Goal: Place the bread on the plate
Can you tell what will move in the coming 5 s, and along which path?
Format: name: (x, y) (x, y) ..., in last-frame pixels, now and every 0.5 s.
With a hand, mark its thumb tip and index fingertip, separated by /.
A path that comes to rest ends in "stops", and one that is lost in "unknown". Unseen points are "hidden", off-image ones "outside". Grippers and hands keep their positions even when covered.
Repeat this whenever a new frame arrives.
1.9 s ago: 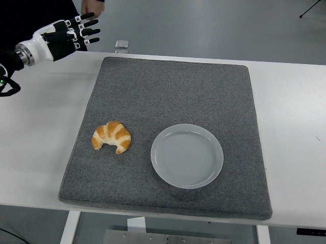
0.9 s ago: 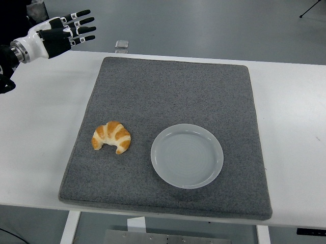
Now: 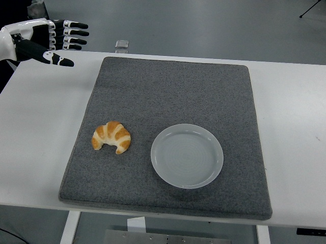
croissant bread: (112, 136) (112, 136) (112, 136) (112, 136) (112, 136) (112, 136) (112, 136) (109, 137) (101, 112) (101, 64) (146, 61)
black and white robot hand: (73, 65)/(88, 26) (76, 88)/(101, 46) (78, 136)/(112, 99) (98, 144)/(124, 108) (105, 149)/(130, 114) (108, 150)/(131, 120) (110, 148)/(129, 125) (108, 146)/(125, 131) (99, 120)/(115, 106) (99, 73)/(117, 56) (143, 71)/(166, 54)

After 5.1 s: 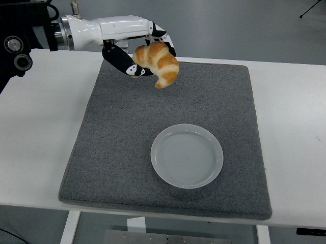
croissant bread: (156, 63) (173, 109) (178, 138) (184, 144) (184, 151) (182, 152) stops
black and white robot hand: (152, 73)/(176, 56) (168, 116)/(191, 106) (173, 143)/(195, 135) (180, 149)/(201, 141) (180, 156)/(201, 149) (177, 158)/(198, 149) (170, 161)/(206, 135) (167, 129)/(192, 88) (144, 80)/(153, 40) (114, 46)/(115, 12) (89, 36)/(90, 16)

